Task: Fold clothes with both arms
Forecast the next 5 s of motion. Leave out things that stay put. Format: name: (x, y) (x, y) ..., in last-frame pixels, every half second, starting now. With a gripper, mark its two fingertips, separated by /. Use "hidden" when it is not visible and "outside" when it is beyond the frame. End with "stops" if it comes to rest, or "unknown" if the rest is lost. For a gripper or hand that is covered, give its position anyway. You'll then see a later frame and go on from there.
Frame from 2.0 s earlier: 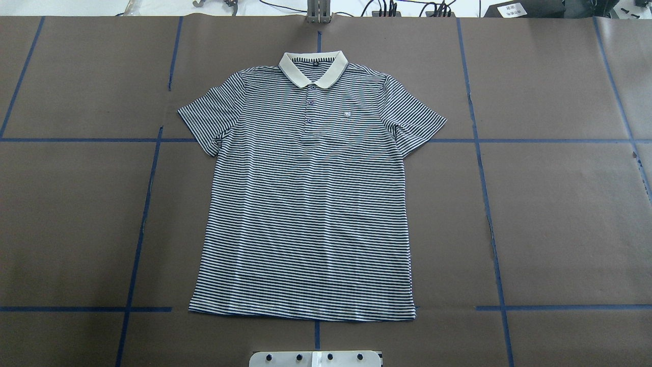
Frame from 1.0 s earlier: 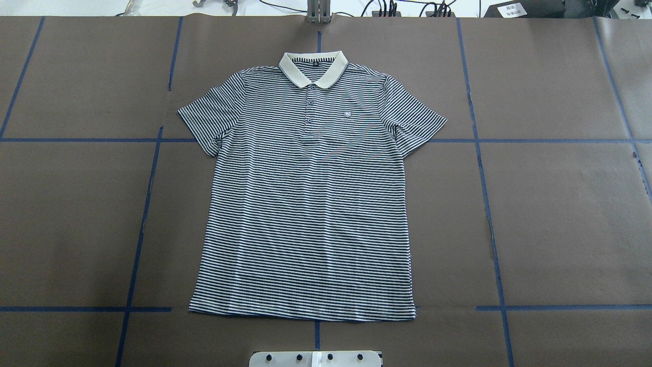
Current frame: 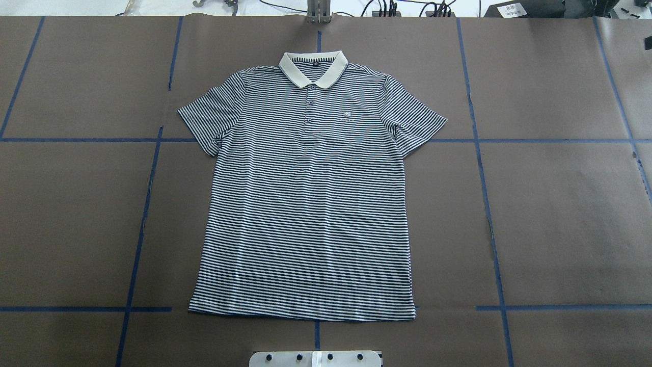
robot's right gripper: (645, 47)/outside (499, 47)/(533, 54) (452, 78)/(477, 84) (434, 102)/(454, 105) (431, 113)/(450, 116) (429, 118)/(447, 120) (440, 118)/(440, 118) (426, 105)/(426, 105) (383, 97)/(383, 97) (361, 100)/(361, 100) (353, 98)/(356, 99)

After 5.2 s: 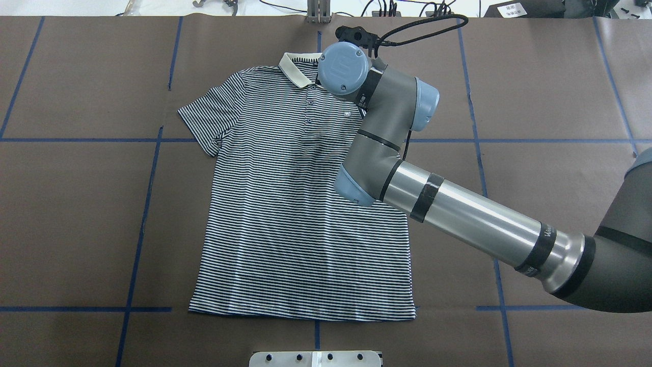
robot's left gripper: outside outside (40, 52)/(71, 68) (124, 74)/(152, 74) (153, 87)/(175, 87) (169, 105)/(188, 105) (175, 110)/(193, 111) (178, 110)/(189, 111) (179, 111)/(189, 111) (181, 113)/(190, 113) (190, 113)/(191, 113)
robot's right gripper: (343, 90)/(355, 94) (347, 54)/(384, 60) (387, 51)/(426, 53) (469, 46)/(509, 44) (495, 54)/(536, 52) (498, 57)/(539, 55) stops

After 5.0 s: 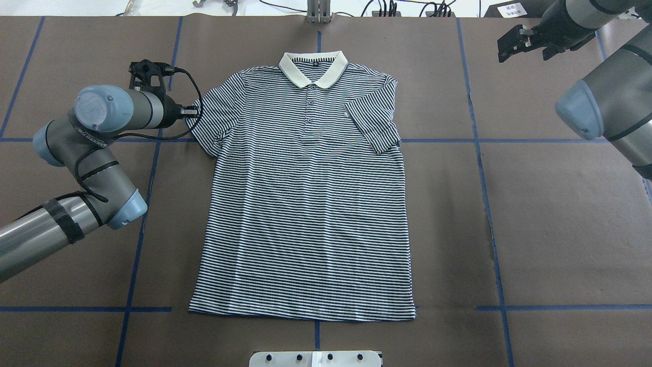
robot's left gripper: (190, 113)/(191, 113) (209, 105)/(210, 105) (265, 113)/(266, 113) (264, 116)/(274, 116) (241, 119)/(278, 123) (224, 174)/(263, 177) (215, 249)/(254, 249) (208, 295)/(234, 292) (191, 299)/(214, 296) stops
robot's right gripper: (500, 59)/(541, 57) (500, 59)/(541, 57) (501, 60)/(542, 58) (500, 60)/(541, 58) (467, 81)/(508, 83) (396, 179)/(437, 187) (378, 268)/(417, 279) (377, 287)/(415, 296) (377, 289)/(415, 298) stops

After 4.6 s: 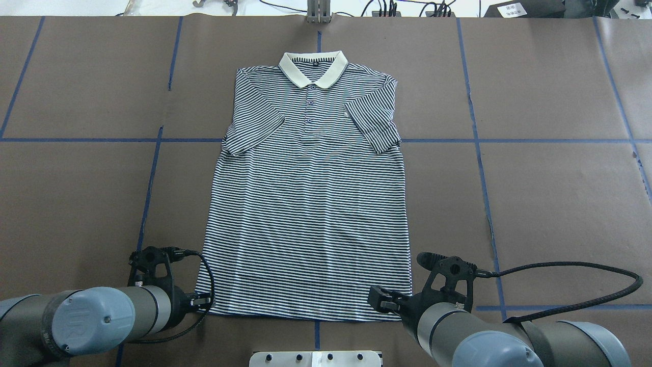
robot's left gripper: (188, 300)/(211, 297) (187, 301)/(210, 298) (188, 303)/(209, 300) (196, 302)/(204, 301) (203, 301)/(203, 301) stops
robot's right gripper: (378, 291)/(416, 300) (380, 292)/(418, 300) (380, 292)/(418, 301) (380, 292)/(418, 301) (381, 293)/(418, 302) (384, 299)/(414, 307) (391, 305)/(416, 312) (393, 307)/(417, 313) (395, 308)/(419, 314) (397, 309)/(419, 314) (398, 309)/(413, 313)

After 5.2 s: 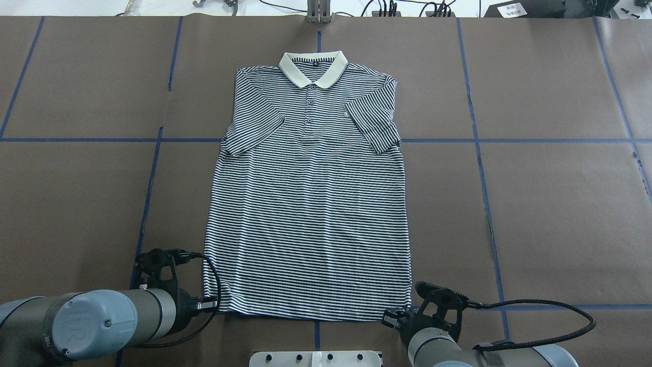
striped polo shirt: (310, 196) (311, 200) (313, 205) (314, 206) (312, 182) (309, 158) (307, 150) stops
robot's left gripper: (208, 302)/(208, 302) (209, 304)/(209, 304) (194, 318)/(195, 318) (200, 256)/(201, 256) (190, 155)/(191, 155) (196, 99)/(197, 99) (205, 87)/(206, 87) (207, 91)/(207, 91) (204, 97)/(217, 99) (191, 123)/(225, 129) (202, 187)/(225, 187)
robot's right gripper: (401, 309)/(408, 311) (404, 302)/(405, 303) (429, 304)/(431, 305) (430, 262)/(431, 262) (424, 172)/(425, 172) (411, 119)/(412, 120) (395, 99)/(396, 99) (400, 99)/(400, 100) (390, 99)/(406, 104) (400, 92)/(435, 99) (404, 94)/(440, 100)

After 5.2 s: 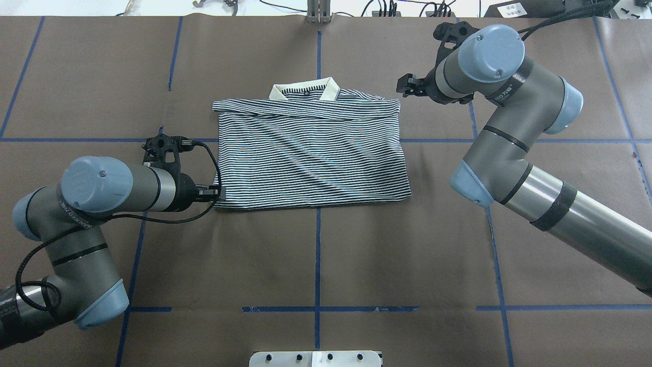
striped polo shirt: (309, 150) (309, 150) (309, 150) (309, 150) (309, 148) (292, 137) (276, 121) (269, 113) stops
robot's left gripper: (203, 194)/(226, 194) (206, 199)/(226, 199) (210, 204)/(228, 204) (216, 203)/(224, 203) (210, 197)/(211, 197) (176, 141)/(177, 141) (183, 71)/(183, 71) (166, 51)/(178, 55) (145, 46)/(177, 58) (141, 49)/(174, 61) (140, 49)/(173, 62)
robot's right gripper: (405, 94)/(441, 100) (407, 95)/(444, 102) (409, 96)/(446, 103) (411, 97)/(447, 104) (412, 98)/(448, 104) (413, 98)/(449, 105) (414, 99)/(450, 106) (401, 106)/(436, 113) (347, 92)/(378, 104) (330, 91)/(350, 100) (327, 98)/(347, 106)

